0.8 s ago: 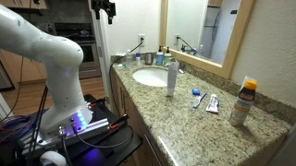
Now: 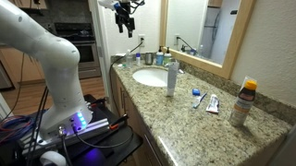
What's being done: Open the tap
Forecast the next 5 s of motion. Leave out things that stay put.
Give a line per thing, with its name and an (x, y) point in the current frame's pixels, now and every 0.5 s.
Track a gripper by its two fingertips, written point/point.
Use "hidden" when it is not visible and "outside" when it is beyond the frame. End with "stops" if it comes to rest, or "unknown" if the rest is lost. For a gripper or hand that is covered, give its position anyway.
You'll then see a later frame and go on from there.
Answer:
gripper: (130, 36)/(121, 32) (152, 39)/(145, 34) (164, 45)/(157, 41) (167, 46)/(160, 42) (172, 55)/(165, 51) (174, 56)/(168, 53) (175, 60)/(169, 56) (175, 62)/(169, 58) (174, 62)/(170, 59) (172, 60)/(171, 59) (176, 54)/(175, 52)

